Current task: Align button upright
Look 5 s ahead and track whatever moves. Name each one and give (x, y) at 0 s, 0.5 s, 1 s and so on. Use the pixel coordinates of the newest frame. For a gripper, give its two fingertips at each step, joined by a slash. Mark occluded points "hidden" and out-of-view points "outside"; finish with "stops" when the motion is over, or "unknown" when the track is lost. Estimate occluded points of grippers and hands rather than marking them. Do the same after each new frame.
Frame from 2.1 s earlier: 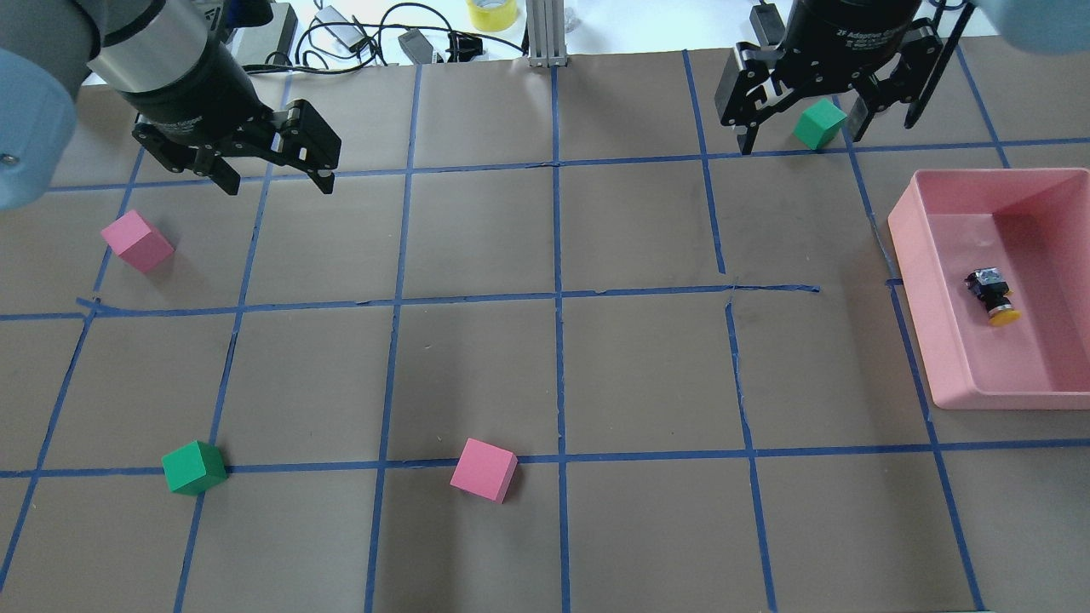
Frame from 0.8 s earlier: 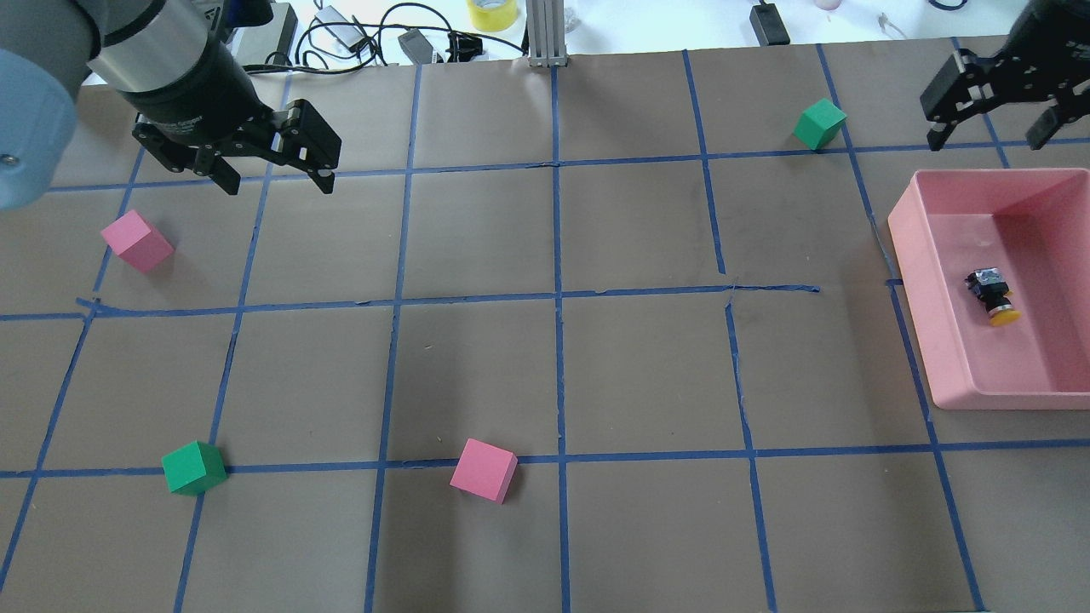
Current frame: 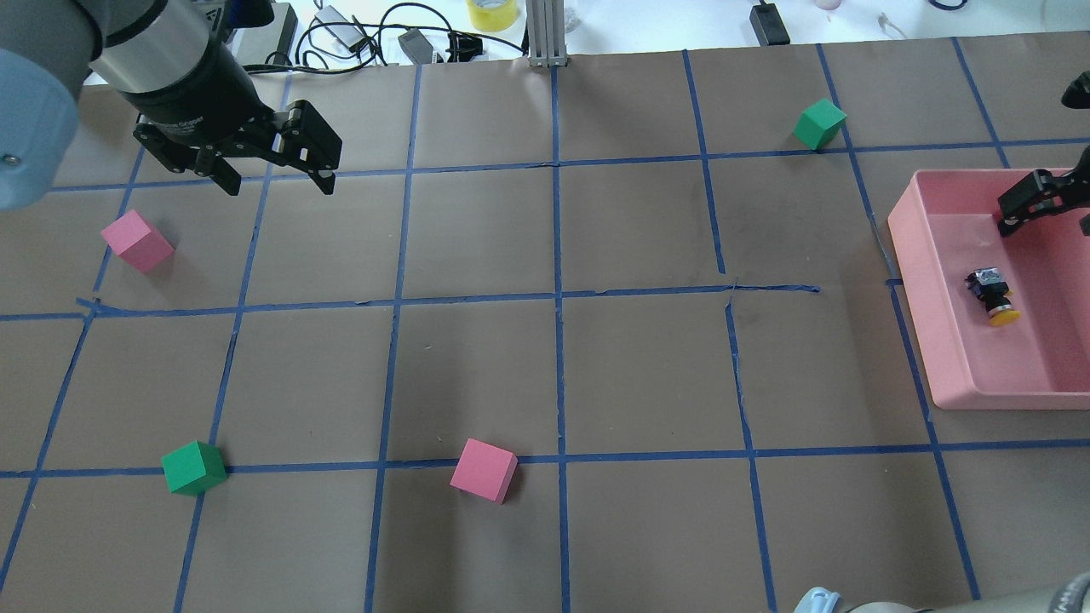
robot's right gripper: (1007, 229)/(1083, 228) (991, 243)/(1063, 244) (982, 250)/(1052, 252) (972, 253)/(1039, 254) (967, 258)/(1032, 258) (966, 262)/(1029, 259) (962, 267)/(1023, 262) (954, 276)/(1015, 272) (952, 282)/(1009, 278) (960, 289)/(998, 286) (967, 285)/(993, 283)

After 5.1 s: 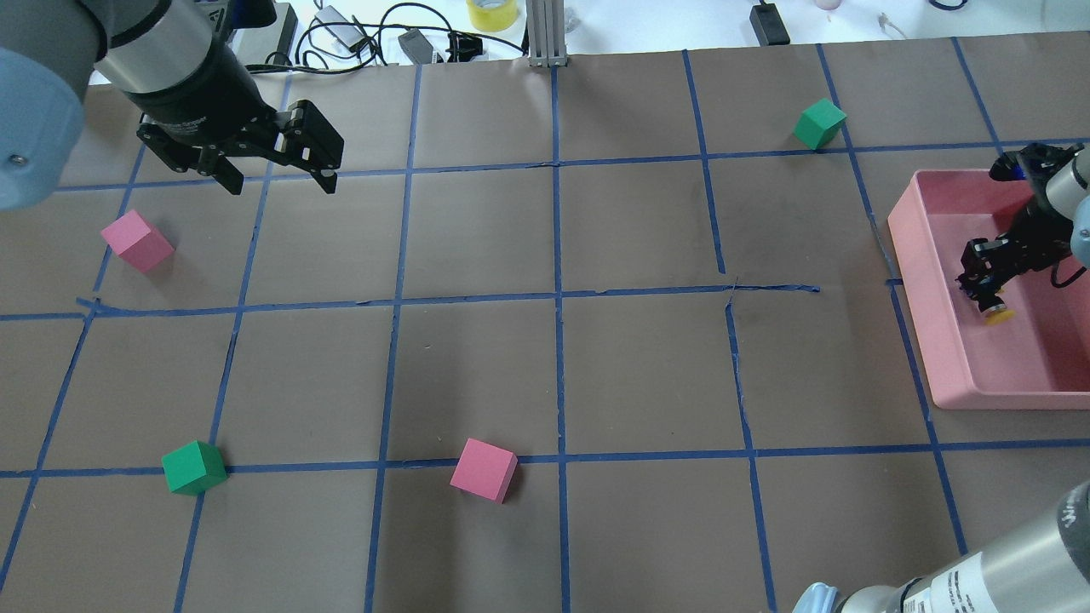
yellow-capped black push button: (988, 293) (988, 274) (914, 234) (840, 193) (706, 214) (599, 238) (549, 269) (544, 282) (547, 290) stops
robot's right gripper: (968, 284)/(994, 282) (988, 262)/(1015, 260) (968, 196)/(998, 194) (819, 176)/(849, 176) (674, 191)/(703, 193) (575, 224)/(601, 228) (533, 254)/(559, 258) (530, 265)/(555, 268) (534, 275)/(558, 278) (527, 276)/(566, 280) (517, 256)/(577, 263)

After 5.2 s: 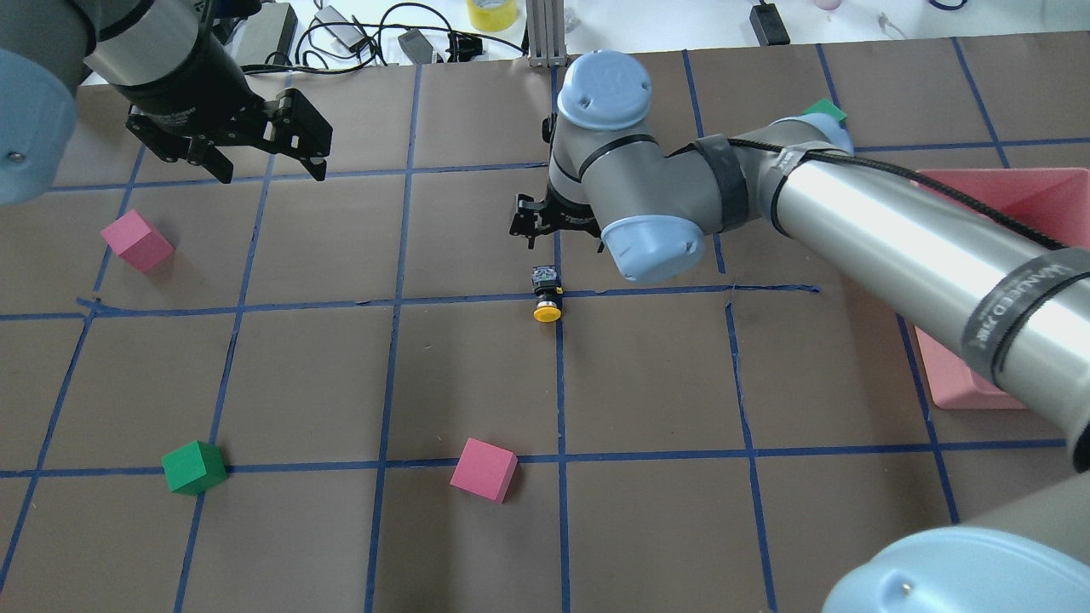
robot's left gripper: (233, 176)/(319, 173) (233, 176)/(319, 172) (232, 174)/(318, 170) (229, 172)/(316, 169) (234, 173)/(320, 169) (236, 174)/(322, 170) (230, 162)/(316, 156) (249, 164)/(334, 157) (347, 205)/(426, 198) (434, 274)/(503, 267) (482, 324)/(536, 320)
robot's right gripper: (535, 243)/(598, 247) (669, 190)/(743, 192) (767, 148)/(864, 144) stops

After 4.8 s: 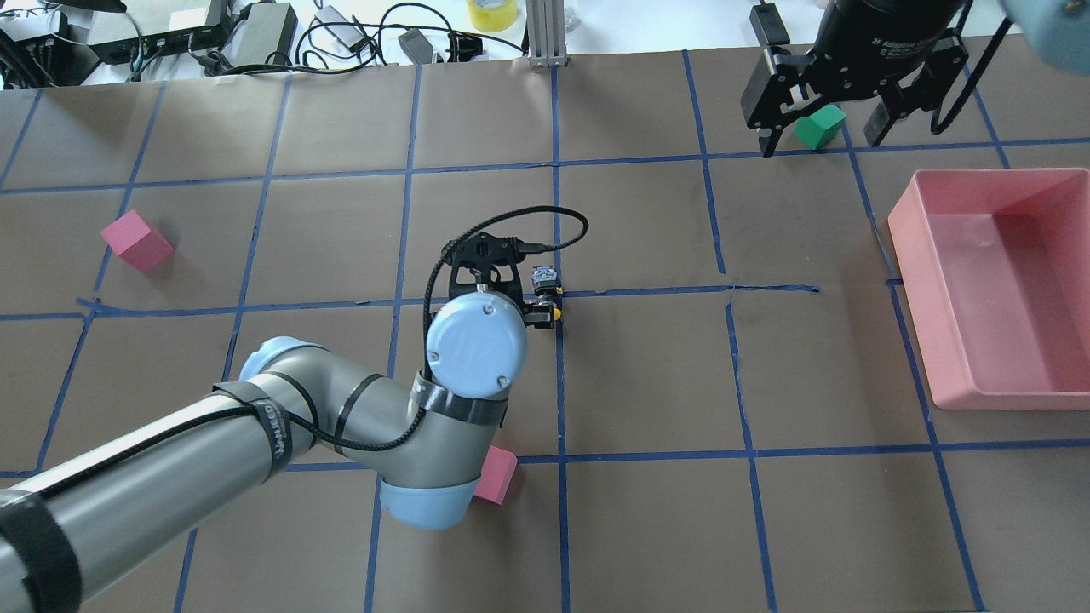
yellow-capped black push button: (547, 295) (547, 295) (547, 295) (547, 295) (547, 294) (548, 292) (548, 289) hidden hidden hidden (554, 267)
robot's left gripper: (464, 311)/(524, 306) (501, 322)/(553, 317) (508, 320)/(566, 314) (519, 320)/(567, 315) (525, 318)/(567, 314) (536, 304)/(567, 300) (541, 300)/(565, 298) (535, 293)/(559, 291) (511, 268)/(536, 262) (517, 266)/(538, 251) (546, 275)/(561, 254)

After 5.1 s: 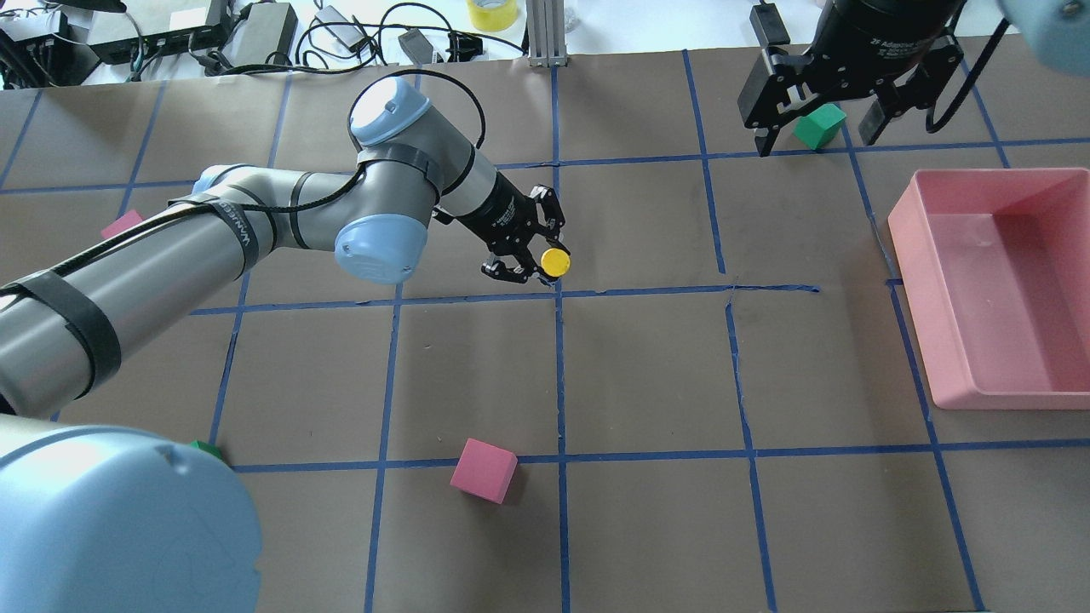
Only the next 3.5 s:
robot's left gripper: (549, 276)/(563, 255) (552, 288)/(565, 267) (543, 297)/(571, 246) (503, 244)/(539, 187) (399, 224)/(463, 177) (280, 244)/(368, 208) (221, 240)/(315, 213) (228, 173)/(314, 151)
robot's right gripper: (764, 148)/(860, 139) (767, 148)/(863, 139) (777, 148)/(872, 135) (777, 149)/(871, 136) (747, 129)/(841, 126) (737, 131)/(831, 130) stops

